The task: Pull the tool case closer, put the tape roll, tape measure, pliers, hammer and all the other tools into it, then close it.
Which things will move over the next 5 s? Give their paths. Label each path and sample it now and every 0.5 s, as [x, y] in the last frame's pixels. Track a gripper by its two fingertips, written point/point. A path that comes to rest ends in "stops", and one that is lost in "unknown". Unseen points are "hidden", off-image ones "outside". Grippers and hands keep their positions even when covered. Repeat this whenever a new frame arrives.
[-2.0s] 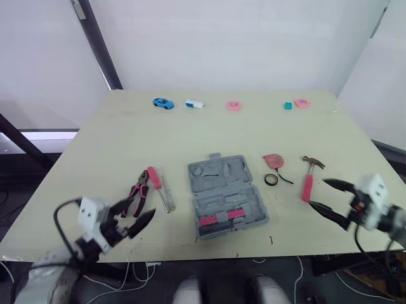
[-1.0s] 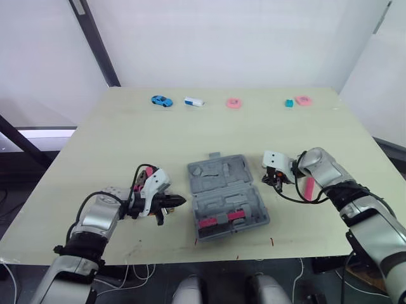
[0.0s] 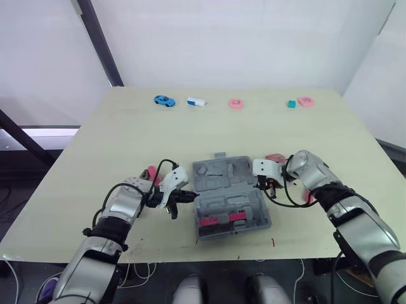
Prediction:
grey tool case: [232, 197] [235, 203] [235, 205] [234, 209] [232, 212] [233, 218] [234, 222] [234, 224] [234, 226] [233, 229] [233, 232]
left gripper: [198, 194]/[199, 196] [206, 195]/[207, 197] [205, 198]/[206, 199] [203, 201]/[204, 203] [200, 204]/[202, 206] [202, 209]/[203, 211] [202, 213]/[203, 215] [201, 215]/[202, 217] [201, 218]/[202, 219] [200, 220]/[201, 222] [199, 222]/[201, 224]
right gripper: [256, 185]/[256, 187] [263, 195]/[263, 197] [263, 198]/[263, 200] [262, 201]/[262, 203] [261, 203]/[261, 205] [263, 210]/[263, 212] [263, 212]/[263, 214] [263, 215]/[263, 217] [264, 217]/[264, 219] [265, 220]/[265, 222] [265, 222]/[265, 224]

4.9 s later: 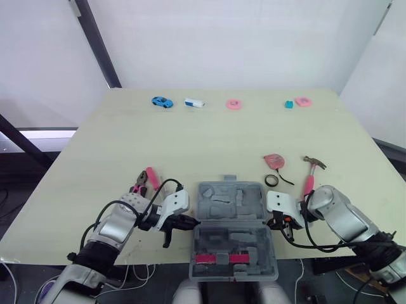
black tape roll: [272, 181] [272, 181] [272, 181] [272, 181] [272, 181] [272, 181] [272, 181] [272, 180] [270, 179] [257, 181] [227, 187]
left gripper: [199, 222]/[200, 224] [200, 223]/[202, 225] [201, 223]/[202, 225] [175, 220]/[182, 228] [143, 217]/[157, 232] [130, 222]/[148, 237] [172, 189]/[186, 211] [183, 184]/[194, 211] [184, 184]/[195, 211] [176, 187]/[189, 212] [156, 195]/[170, 218]
right gripper: [265, 222]/[265, 224] [265, 223]/[265, 225] [266, 223]/[266, 225] [293, 219]/[289, 229] [327, 215]/[318, 234] [346, 212]/[333, 234] [304, 180]/[294, 200] [272, 175]/[271, 185] [270, 175]/[270, 184] [257, 178]/[257, 185] [226, 184]/[226, 191]

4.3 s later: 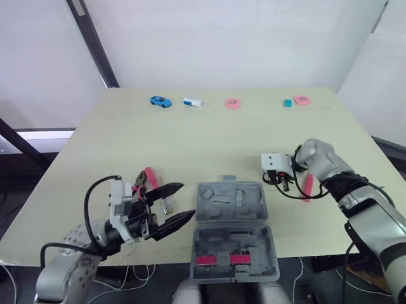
black tape roll: [269, 179] [239, 185] [210, 191] [203, 193] stops
left gripper: [185, 184]/[196, 210] [164, 192]/[177, 215] [143, 200]/[159, 221] [140, 201]/[155, 220] [140, 199]/[156, 219] [143, 199]/[158, 218] [145, 202]/[161, 219] [150, 201]/[167, 217] [163, 192]/[178, 211] [176, 182]/[190, 205] [177, 186]/[189, 211]
right gripper: [269, 175]/[269, 183] [238, 181]/[238, 189] [207, 188]/[208, 195] [198, 187]/[198, 194] [194, 184]/[194, 191] [195, 187]/[194, 193] [209, 183]/[208, 189] [237, 174]/[234, 181] [262, 175]/[256, 181] [287, 175]/[278, 182] [282, 170]/[277, 175]

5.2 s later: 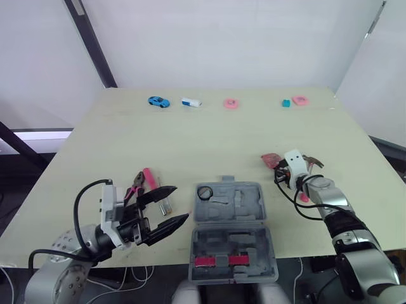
pink tape measure: [271, 160] [280, 183] [288, 211] [292, 229] [292, 229] [287, 222] [274, 203] [261, 184] [254, 188] [251, 194] [252, 193]
left gripper: [178, 187]/[189, 214] [181, 189]/[193, 216] [186, 192]/[195, 221] [186, 201]/[191, 235] [182, 211]/[181, 249] [179, 208]/[179, 244] [173, 202]/[177, 235] [167, 196]/[175, 225] [165, 196]/[174, 223] stops
right gripper: [280, 168]/[277, 172] [287, 195]/[284, 197] [291, 224]/[288, 226] [299, 239]/[294, 249] [303, 225]/[300, 249] [287, 208]/[289, 236] [274, 193]/[275, 216] [260, 177]/[261, 196] [251, 181]/[252, 201] [247, 186]/[248, 207] [246, 174]/[245, 198]

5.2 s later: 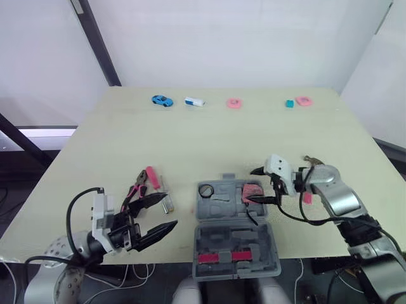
left gripper: [168, 193]/[178, 220] [169, 193]/[179, 219] [170, 193]/[179, 219] [170, 191]/[180, 218] [169, 191]/[179, 217] [150, 208]/[166, 224] [121, 225]/[141, 234] [135, 195]/[140, 202] [137, 189]/[143, 193] [132, 188]/[150, 190] [135, 185]/[149, 190]
right gripper: [250, 173]/[246, 198] [249, 180]/[246, 193] [251, 187]/[250, 196] [252, 187]/[251, 196] [253, 186]/[251, 194] [292, 188]/[285, 199] [340, 209]/[325, 226] [279, 181]/[276, 214] [260, 174]/[259, 211] [261, 171]/[259, 207] [258, 169]/[256, 205]

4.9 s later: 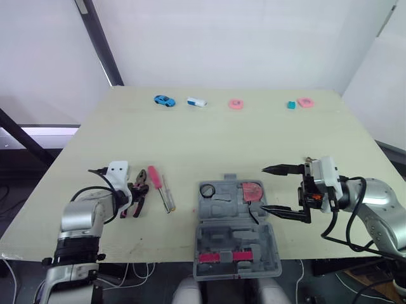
black and pink pliers: [134, 194] [142, 191] [154, 187] [184, 185] [199, 188] [215, 191] [227, 195] [235, 201] [234, 205] [226, 207] [224, 207]
left gripper: [131, 187]/[147, 189] [144, 179]/[155, 190] [162, 174]/[167, 192] [191, 174]/[190, 194] [192, 172]/[194, 193] [193, 169]/[198, 193] [184, 173]/[189, 199] [159, 189]/[163, 216] [150, 197]/[154, 224] [152, 200]/[157, 227] [154, 200]/[159, 228]
right gripper: [261, 170]/[259, 207] [249, 166]/[246, 200] [233, 165]/[228, 195] [211, 170]/[206, 196] [224, 177]/[219, 198] [237, 183]/[233, 201] [247, 189]/[244, 204] [253, 196]/[252, 208] [249, 200]/[249, 212] [240, 203]/[238, 215] [230, 201]/[229, 209]

